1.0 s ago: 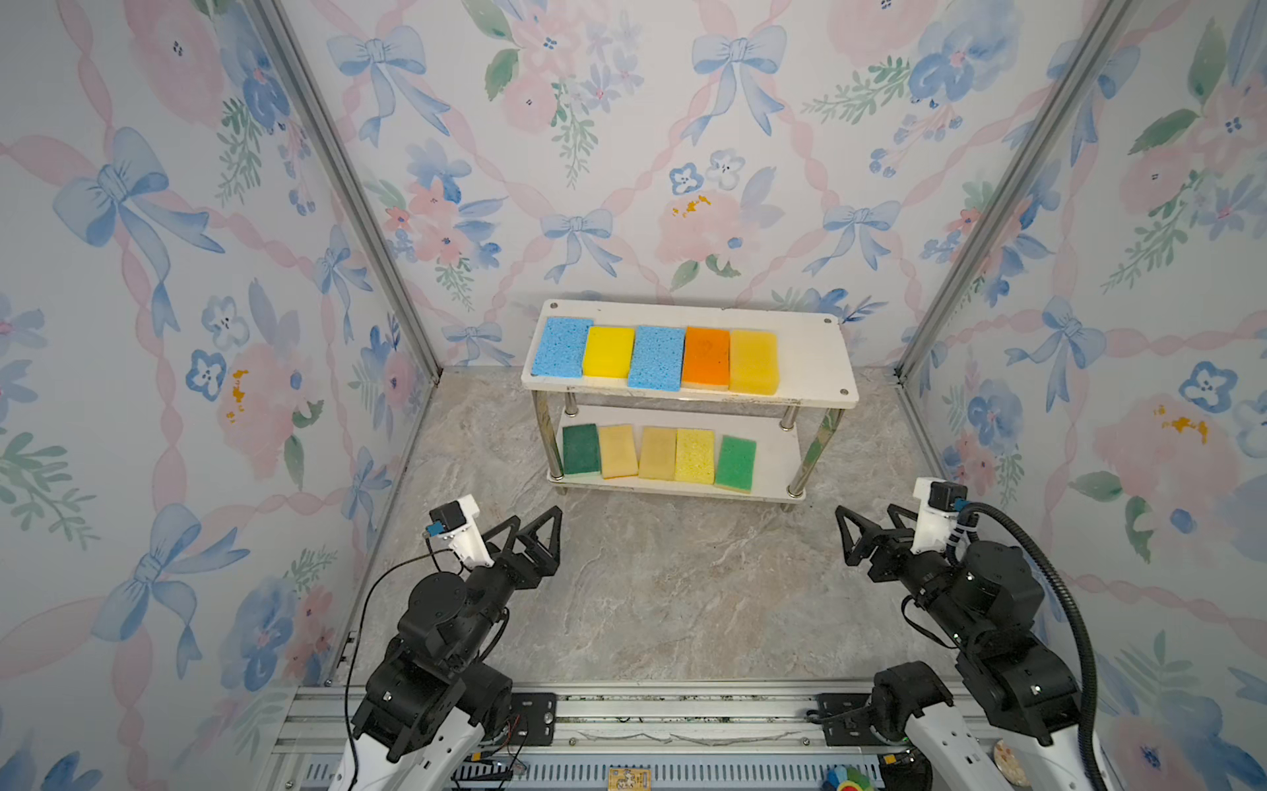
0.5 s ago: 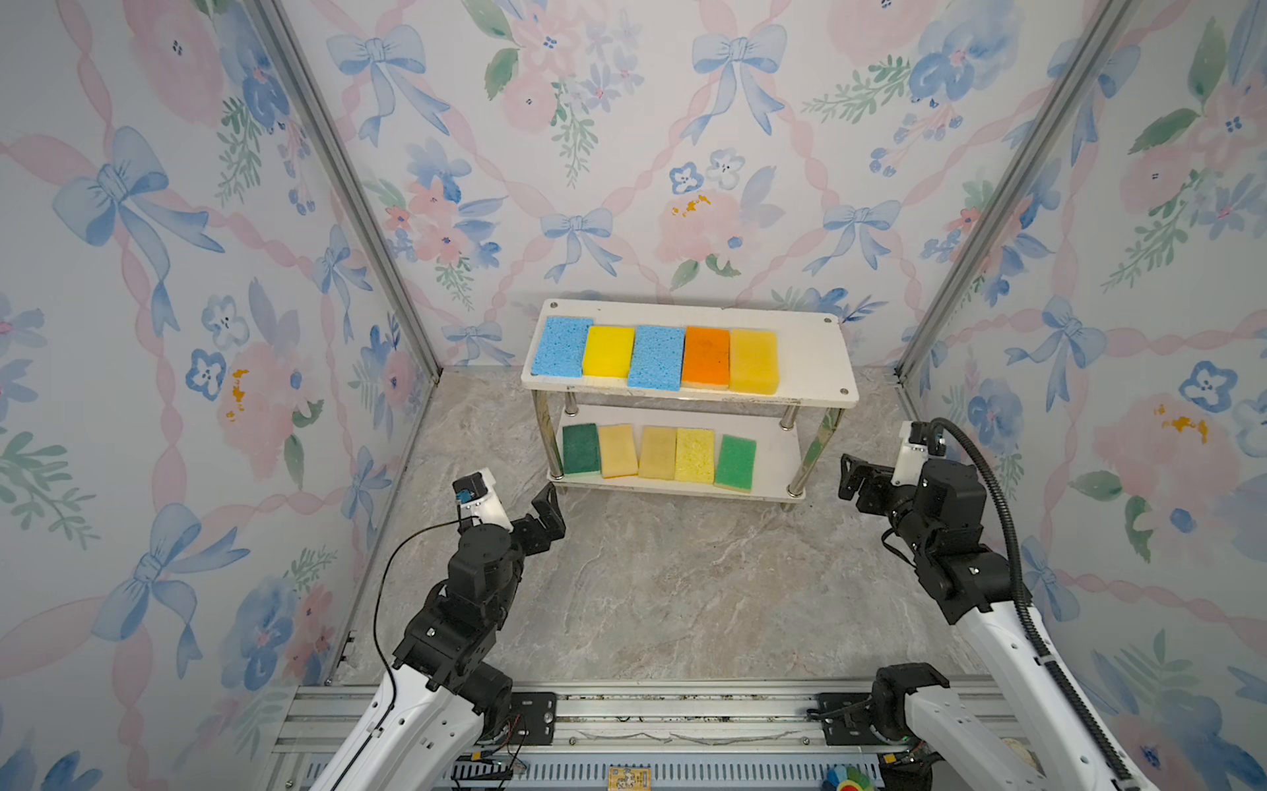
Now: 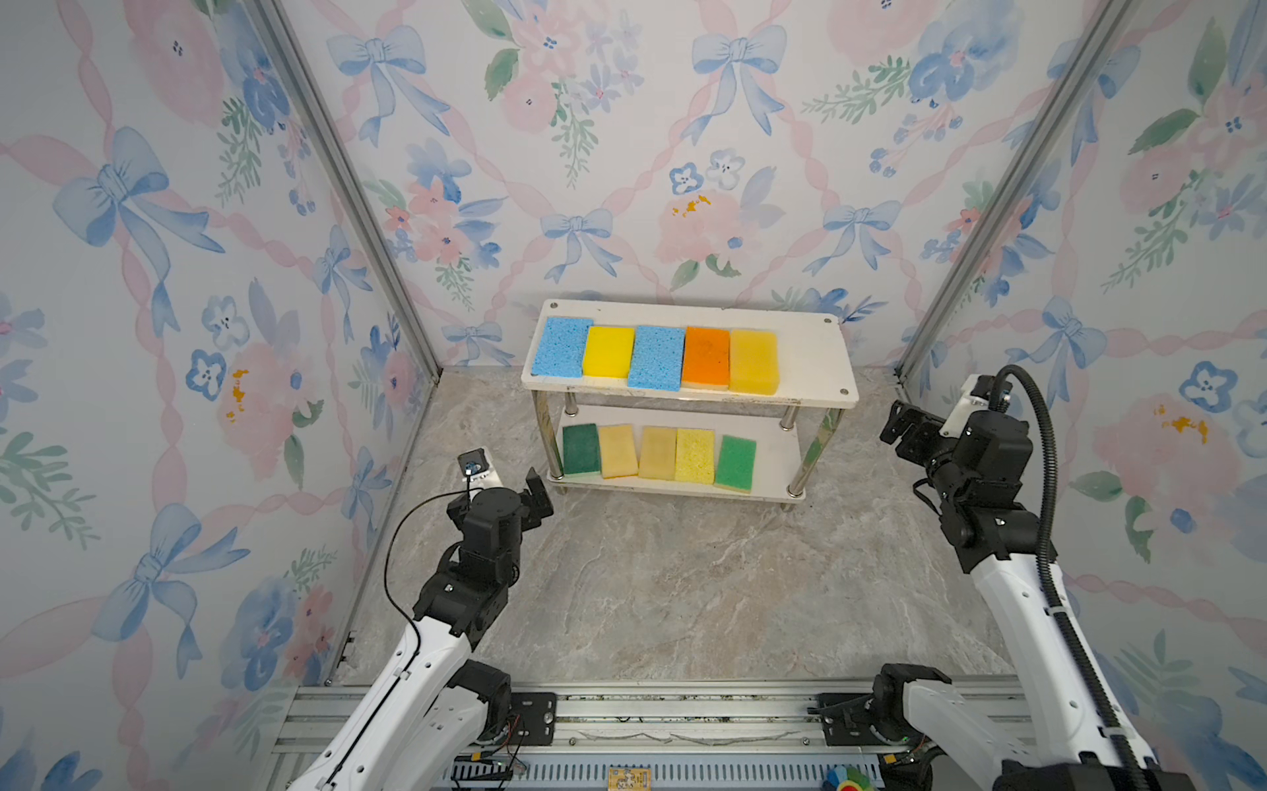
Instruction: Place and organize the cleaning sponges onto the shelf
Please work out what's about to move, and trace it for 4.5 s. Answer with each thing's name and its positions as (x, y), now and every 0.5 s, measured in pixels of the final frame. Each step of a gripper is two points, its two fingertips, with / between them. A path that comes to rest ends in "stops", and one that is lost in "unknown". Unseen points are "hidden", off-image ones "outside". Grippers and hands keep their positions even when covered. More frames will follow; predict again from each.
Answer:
robot's left gripper: (476, 489)/(532, 471) (462, 493)/(516, 472) (473, 493)/(524, 472) (465, 489)/(516, 464) (444, 500)/(493, 475) (458, 495)/(505, 473) (486, 478)/(536, 471) stops
robot's right gripper: (897, 404)/(951, 426) (898, 438)/(946, 466) (885, 464)/(928, 493) (866, 475)/(908, 499) (866, 467)/(907, 489) (862, 467)/(903, 488) (842, 462)/(885, 475) (832, 467)/(875, 475) (815, 479)/(859, 480) (811, 475)/(857, 475)

